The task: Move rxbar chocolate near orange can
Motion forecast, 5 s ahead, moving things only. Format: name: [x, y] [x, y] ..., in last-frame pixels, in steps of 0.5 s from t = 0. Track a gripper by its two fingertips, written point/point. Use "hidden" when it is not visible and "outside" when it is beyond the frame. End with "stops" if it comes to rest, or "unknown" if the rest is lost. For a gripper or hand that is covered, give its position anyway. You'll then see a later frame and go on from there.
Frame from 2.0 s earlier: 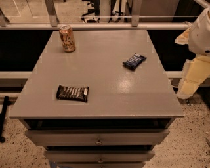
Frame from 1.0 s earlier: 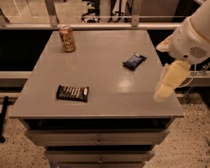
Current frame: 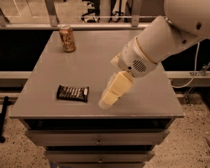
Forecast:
robot gripper: [102, 106]/[112, 62] [89, 106]/[101, 61] [76, 105]/[91, 59] [62, 109]/[80, 62] [48, 112]/[69, 64] [58, 109]/[76, 63] [68, 105]/[82, 62] [72, 103]/[86, 62] [76, 103]/[90, 65] [76, 104]/[91, 69] [75, 98]/[81, 87]

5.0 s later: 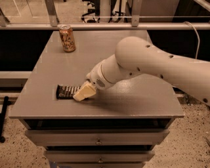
black chocolate rxbar: [72, 93] [75, 85] [76, 82] [77, 79] [81, 73] [82, 67] [76, 61] [69, 53] [67, 47] [68, 45] [69, 45]
robot gripper: [75, 98]/[81, 87] [77, 89]/[81, 81] [78, 83]/[81, 78] [80, 79]/[81, 75] [82, 70]/[83, 66] [82, 62]/[83, 59] [76, 56]/[78, 53] [69, 47]/[71, 44] [66, 41]/[68, 38] [67, 38]/[69, 36] [68, 38]/[70, 35]

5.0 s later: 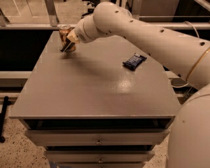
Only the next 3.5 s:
black chocolate rxbar: [69, 45] [70, 48] [71, 51] [72, 53] stops
robot gripper: [68, 38]/[70, 35] [69, 42]/[71, 40] [71, 49]/[73, 45] [71, 56]/[75, 46] [69, 64]/[79, 40] [77, 61]/[88, 37] [89, 58]/[101, 35] [96, 55]/[108, 33]

